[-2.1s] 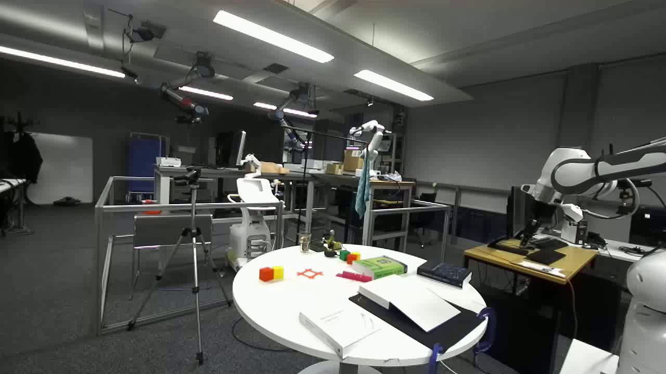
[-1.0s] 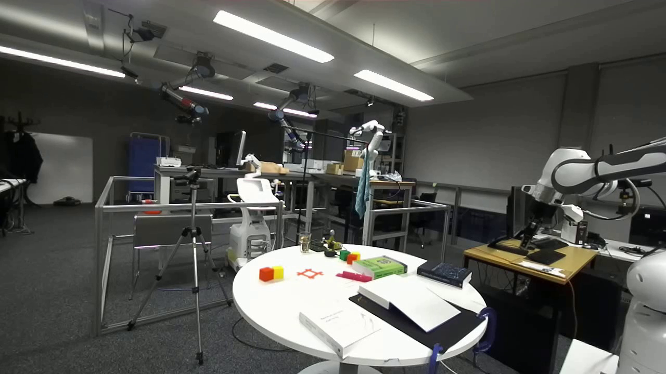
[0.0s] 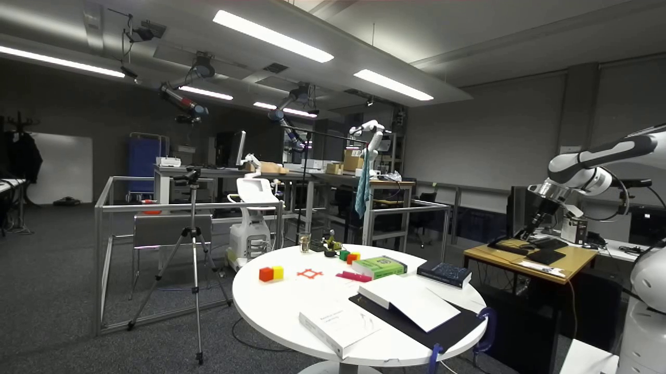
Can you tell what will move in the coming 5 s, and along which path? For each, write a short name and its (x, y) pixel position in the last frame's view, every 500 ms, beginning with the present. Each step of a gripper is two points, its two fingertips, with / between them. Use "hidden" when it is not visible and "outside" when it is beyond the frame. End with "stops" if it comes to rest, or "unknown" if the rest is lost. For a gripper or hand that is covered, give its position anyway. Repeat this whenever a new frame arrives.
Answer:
gripper: (524, 240)/(523, 240) (511, 241)/(511, 241) (506, 246)/(506, 246) (503, 253)/(503, 253) (493, 254)/(493, 254) (472, 251)/(472, 251) (462, 256)/(462, 256) (461, 271)/(461, 271) (462, 278)/(462, 277) stops

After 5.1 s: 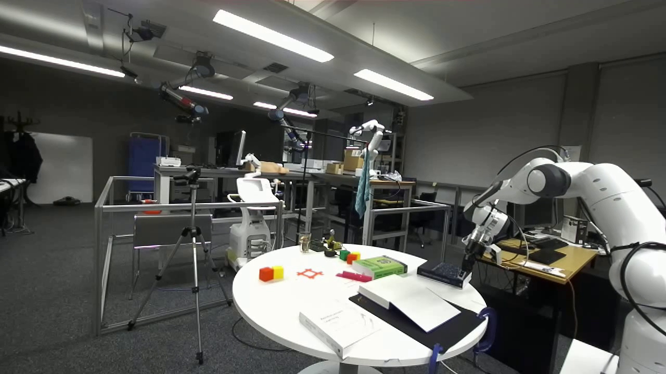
gripper: (461, 279)/(461, 279) (453, 284)/(453, 284) (443, 285)/(443, 285) (438, 288)/(438, 288) (435, 289)/(435, 289) (435, 293)/(435, 293) (435, 294)/(435, 294) stops

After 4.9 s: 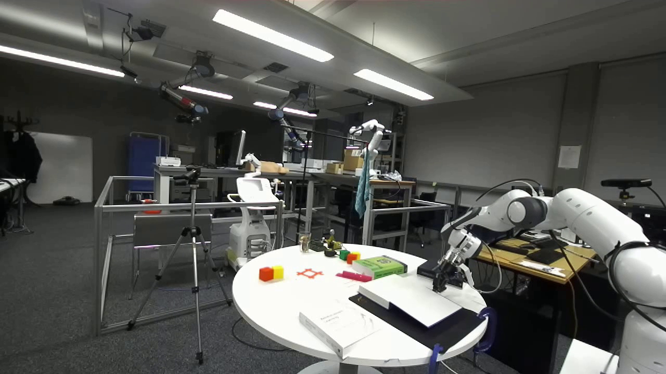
blue hardcover book: (409, 298) (409, 298) (408, 299) (407, 299) (407, 299) (407, 299) (407, 299) (408, 298) (406, 295) (397, 289) (396, 285)
gripper: (432, 298)/(432, 298) (433, 296)/(433, 295) (432, 293)/(432, 293) (431, 293)/(431, 293) (431, 294)/(431, 294) (433, 296)/(433, 296) (434, 301)/(434, 301) (433, 300)/(433, 300) (433, 297)/(433, 297) (431, 290)/(431, 290) (429, 284)/(429, 284)

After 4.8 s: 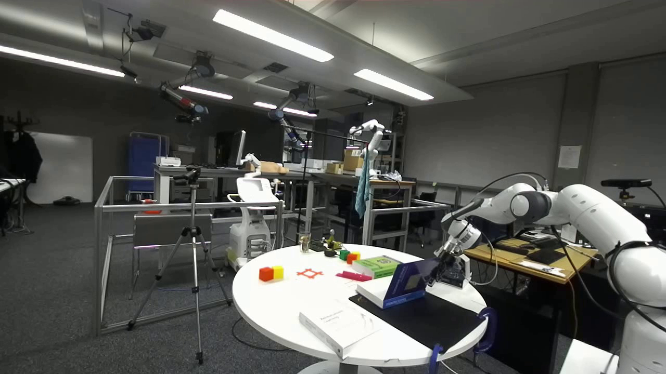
gripper: (430, 287)/(430, 286) (428, 280)/(428, 280) (425, 273)/(425, 273) (424, 268)/(424, 268) (425, 261)/(425, 261) (430, 250)/(430, 250) (437, 255)/(437, 255) (437, 254)/(437, 254) (431, 246)/(431, 247) (426, 242)/(426, 242) (423, 244)/(423, 244)

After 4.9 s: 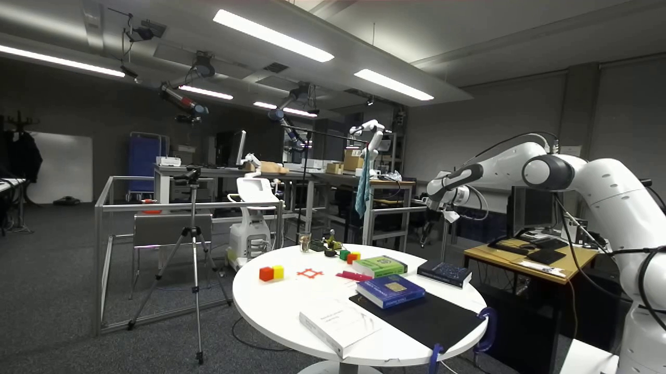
gripper: (423, 243)/(423, 243) (422, 245)/(422, 245) (422, 245)/(422, 245) (419, 247)/(419, 247) (406, 247)/(406, 247) (402, 246)/(402, 246) (400, 249)/(400, 249) (392, 255)/(392, 255) (390, 261)/(389, 261) (394, 260)/(394, 260) (394, 264)/(394, 264)

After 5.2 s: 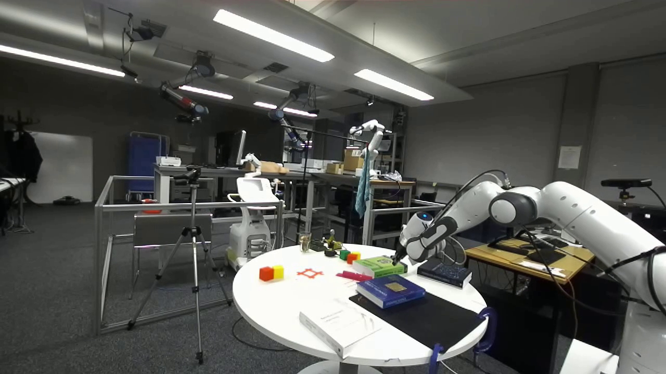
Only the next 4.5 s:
gripper: (394, 264)/(394, 264) (391, 263)/(391, 263) (386, 265)/(386, 265) (381, 272)/(381, 272) (380, 276)/(380, 276) (380, 276)/(379, 276) (380, 276)/(380, 276) (384, 279)/(384, 279) stops

